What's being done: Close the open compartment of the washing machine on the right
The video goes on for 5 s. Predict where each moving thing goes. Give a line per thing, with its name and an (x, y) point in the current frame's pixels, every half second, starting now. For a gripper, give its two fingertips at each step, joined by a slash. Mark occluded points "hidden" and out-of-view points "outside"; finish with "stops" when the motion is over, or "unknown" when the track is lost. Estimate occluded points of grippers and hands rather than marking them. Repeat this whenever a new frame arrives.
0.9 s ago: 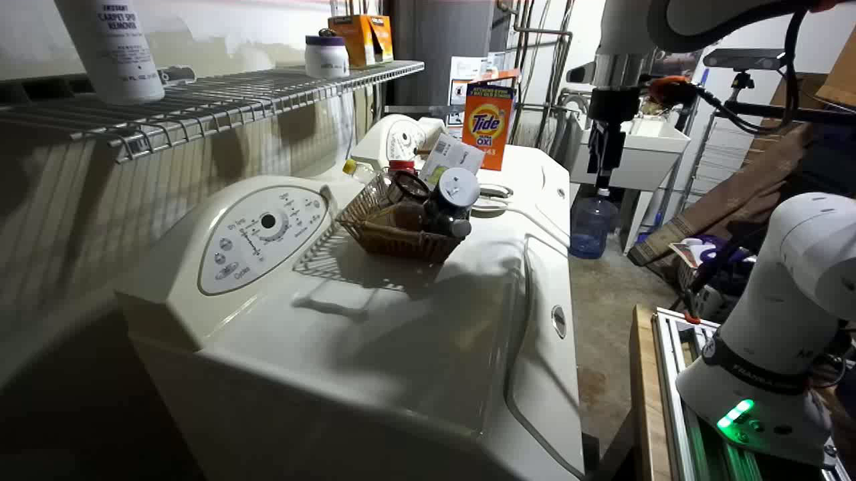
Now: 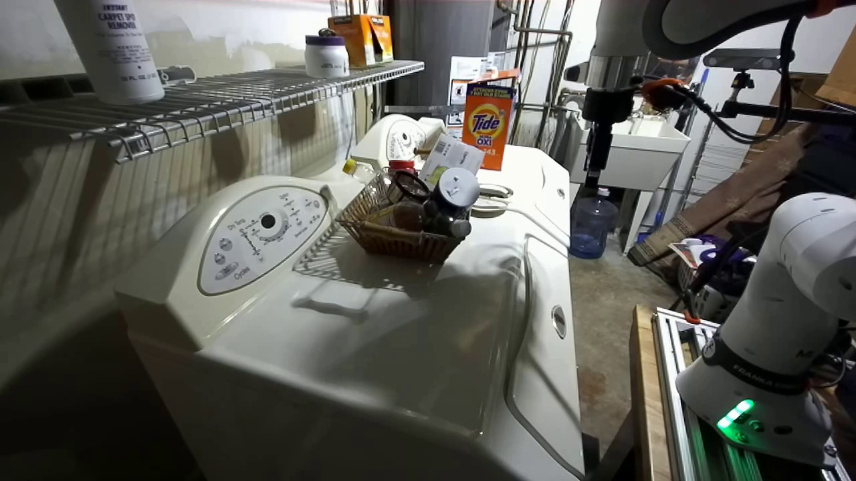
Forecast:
small white compartment lid: (487, 207) (487, 207) (487, 207) (487, 207) (487, 207) (487, 207) (487, 207) (488, 205) (489, 198) (491, 191) (492, 188)
gripper: (590, 170)/(591, 186) (560, 181)/(543, 201) (551, 177)/(527, 199) (543, 176)/(518, 200) (520, 178)/(501, 205) (495, 185)/(484, 215) (486, 188)/(477, 218) (485, 185)/(476, 214) (493, 174)/(483, 202) (498, 159)/(486, 187) (502, 149)/(489, 176)

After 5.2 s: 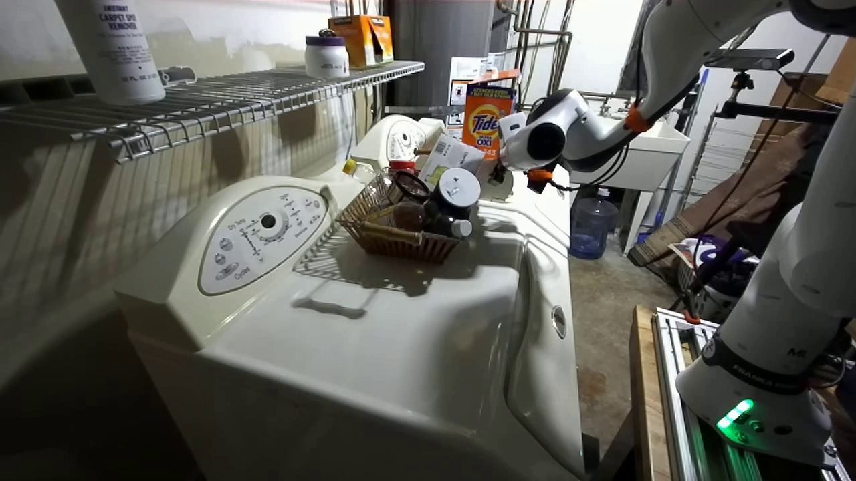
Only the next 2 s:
gripper: (505, 147)/(491, 174) (513, 148)/(498, 174) (527, 163)/(511, 188) (541, 180)/(527, 201) (548, 153)/(537, 161)

